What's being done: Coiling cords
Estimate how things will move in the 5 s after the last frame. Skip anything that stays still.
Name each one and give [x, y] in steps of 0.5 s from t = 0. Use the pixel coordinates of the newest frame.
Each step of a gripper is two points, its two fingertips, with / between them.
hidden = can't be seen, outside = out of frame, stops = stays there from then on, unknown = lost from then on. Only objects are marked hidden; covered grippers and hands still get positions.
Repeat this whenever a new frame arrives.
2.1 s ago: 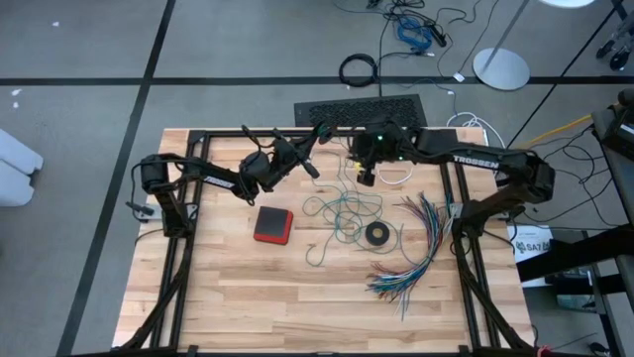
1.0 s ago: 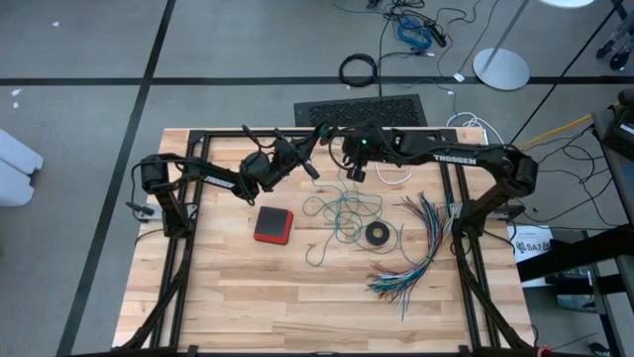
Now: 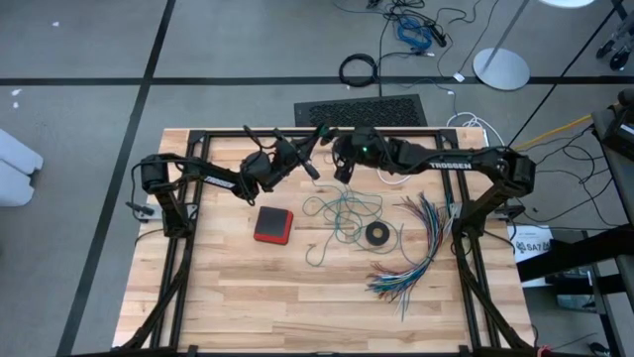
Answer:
black wire spool: [326, 133] [328, 134] [330, 137] [331, 138] [331, 138] [326, 136] [324, 136] [327, 139] [324, 134] [325, 150] [323, 157]
robot's left gripper: [319, 134]/[319, 134] [320, 135]/[320, 136] [323, 139]/[323, 139] [324, 140]/[324, 140] [323, 139]/[323, 139] [321, 135]/[321, 136] [320, 135]/[320, 135] [320, 135]/[320, 135] [318, 132]/[318, 132] [324, 146]/[324, 146] [319, 157]/[319, 157]
robot's right gripper: [333, 148]/[333, 148] [328, 147]/[328, 147] [338, 142]/[338, 142] [351, 135]/[351, 135] [350, 133]/[350, 133] [333, 143]/[333, 143] [327, 145]/[327, 144] [330, 156]/[333, 149] [340, 153]/[343, 145] [360, 155]/[361, 146] [338, 165]/[338, 155]

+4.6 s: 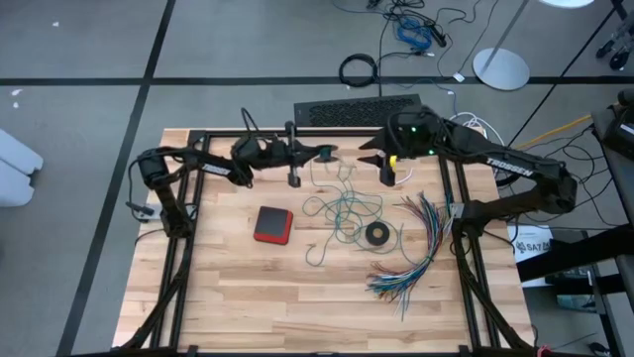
black wire spool: [325, 154] [322, 158] [320, 161] [321, 163] [322, 165] [323, 167] [324, 165] [325, 163] [325, 161] [322, 153] [319, 150]
robot's left gripper: [323, 151]/[323, 151] [319, 157]/[319, 157] [319, 158]/[319, 159] [319, 159]/[319, 159] [320, 161]/[320, 161] [322, 164]/[322, 164] [324, 161]/[324, 162] [320, 139]/[321, 149] [320, 143]/[319, 153] [320, 143]/[320, 153] [332, 155]/[332, 164]
robot's right gripper: [359, 158]/[360, 149] [334, 166]/[334, 156] [328, 162]/[328, 154] [330, 158]/[331, 153] [327, 161]/[328, 156] [328, 160]/[328, 159] [328, 160]/[328, 160] [328, 157]/[328, 157] [329, 155]/[329, 155] [327, 146]/[327, 146] [325, 143]/[325, 143]

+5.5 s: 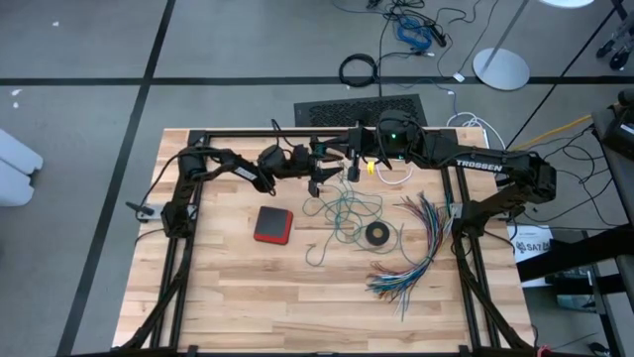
black wire spool: [320, 149] [321, 151] [327, 153] [351, 149] [355, 147] [345, 142] [335, 137] [335, 134] [338, 131] [341, 130] [345, 133]
robot's left gripper: [344, 159]/[344, 169] [341, 156]/[341, 162] [335, 151]/[335, 151] [334, 150]/[334, 150] [339, 155]/[339, 155] [341, 158]/[341, 158] [343, 152]/[343, 152] [343, 150]/[343, 151] [337, 144]/[341, 151] [337, 148]/[340, 155] [339, 151]/[341, 158]
robot's right gripper: [325, 142]/[325, 142] [326, 144]/[326, 144] [334, 147]/[334, 147] [350, 142]/[350, 142] [351, 140]/[351, 140] [345, 132]/[345, 132] [335, 130]/[335, 130] [332, 127]/[332, 127] [335, 125]/[335, 125] [349, 121]/[349, 121] [358, 121]/[358, 121]

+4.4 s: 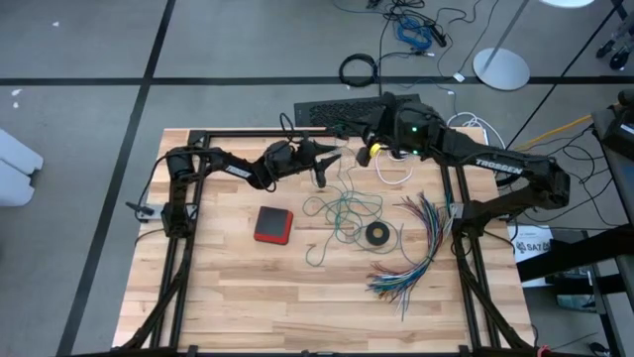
black wire spool: [340, 129] [344, 132] [346, 135] [346, 139] [345, 142] [345, 143] [345, 141] [347, 127] [362, 109] [367, 116] [368, 120]
robot's left gripper: [338, 147]/[341, 155] [336, 149]/[339, 157] [342, 156]/[344, 164] [358, 166]/[357, 173] [356, 175]/[353, 183] [362, 175]/[358, 186] [358, 181]/[358, 182] [352, 190]/[352, 190] [346, 199]/[345, 199] [348, 176]/[346, 188] [317, 155]/[317, 168]
robot's right gripper: [345, 121]/[345, 121] [359, 118]/[359, 118] [353, 129]/[353, 129] [352, 134]/[352, 134] [352, 134]/[352, 134] [352, 136]/[352, 136] [352, 133]/[352, 133] [355, 118]/[355, 118] [373, 100]/[373, 100] [374, 109]/[374, 109] [377, 112]/[377, 112]

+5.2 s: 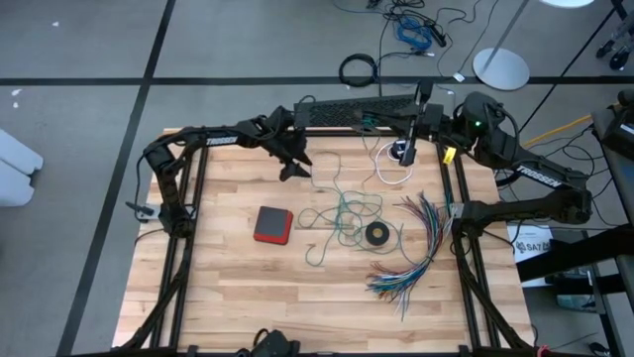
black wire spool: [368, 121] [361, 126] [351, 130] [348, 132] [346, 133] [346, 133] [346, 134] [346, 136] stops
robot's left gripper: [312, 165]/[309, 176] [355, 143]/[354, 161] [362, 149]/[363, 168] [353, 140]/[354, 156] [348, 149]/[346, 166] [353, 163]/[350, 180] [356, 164]/[355, 175] [350, 160]/[350, 161] [347, 161]/[347, 163] [353, 170]/[350, 180] [356, 172]/[353, 182]
robot's right gripper: [377, 113]/[377, 113] [369, 118]/[369, 118] [358, 124]/[358, 124] [354, 124]/[354, 124] [354, 126]/[354, 126] [354, 127]/[354, 127] [353, 127]/[353, 127] [353, 134]/[353, 134] [355, 139]/[355, 139] [354, 132]/[354, 132] [353, 130]/[353, 130]

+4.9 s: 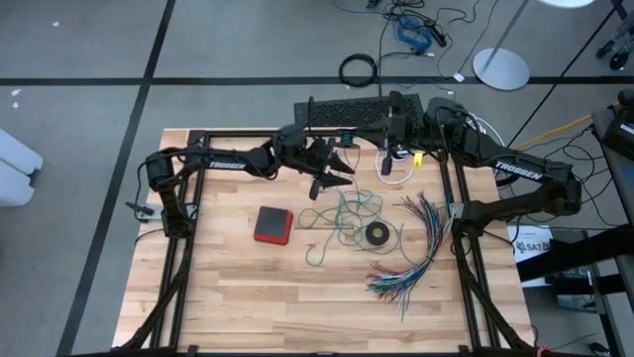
black wire spool: [347, 139] [347, 140] [347, 141] [347, 143] [348, 146] [347, 150] [346, 154] [340, 146] [334, 135] [327, 124] [325, 110]
robot's left gripper: [355, 172]/[352, 182] [358, 171]/[356, 180] [355, 171]/[353, 179] [355, 174]/[355, 174] [351, 167]/[351, 167] [333, 149]/[333, 149] [323, 152]/[323, 152] [324, 151]/[324, 151] [330, 144]/[330, 144] [334, 143]/[334, 143] [340, 126]/[340, 126]
robot's right gripper: [353, 130]/[353, 130] [353, 131]/[353, 131] [353, 132]/[353, 132] [353, 132]/[353, 132] [354, 139]/[354, 139] [347, 154]/[347, 154] [347, 147]/[347, 147] [341, 143]/[341, 143] [331, 124]/[331, 124] [324, 120]/[324, 120] [330, 101]/[330, 101]

